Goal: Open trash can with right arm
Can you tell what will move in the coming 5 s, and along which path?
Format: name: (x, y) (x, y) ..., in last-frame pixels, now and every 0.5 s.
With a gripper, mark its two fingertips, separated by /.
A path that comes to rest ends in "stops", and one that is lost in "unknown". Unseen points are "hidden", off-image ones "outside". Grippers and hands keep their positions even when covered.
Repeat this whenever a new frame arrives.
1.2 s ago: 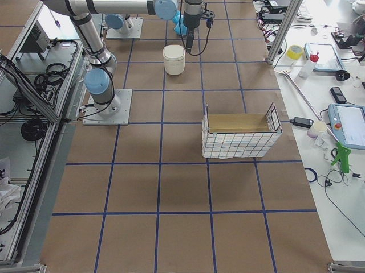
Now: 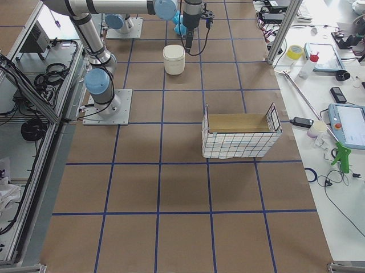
robot's right gripper: (189, 41)/(188, 52) (189, 41)/(187, 52) (189, 41)/(187, 52) (188, 41)/(187, 52) (187, 42)/(186, 53) (186, 43)/(184, 53) (181, 45)/(181, 48) (178, 49)/(178, 49) (177, 51)/(177, 51) (175, 54)/(175, 54) (173, 56)/(173, 56)

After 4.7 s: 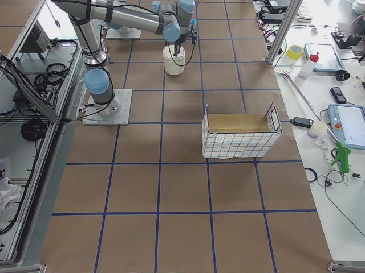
robot's right gripper: (174, 55)/(174, 55) (173, 56)/(173, 56) (175, 54)/(175, 54) (183, 47)/(183, 48) (191, 40)/(190, 49) (194, 38)/(194, 49) (193, 39)/(194, 51) (193, 40)/(193, 52) (192, 40)/(193, 52) stops

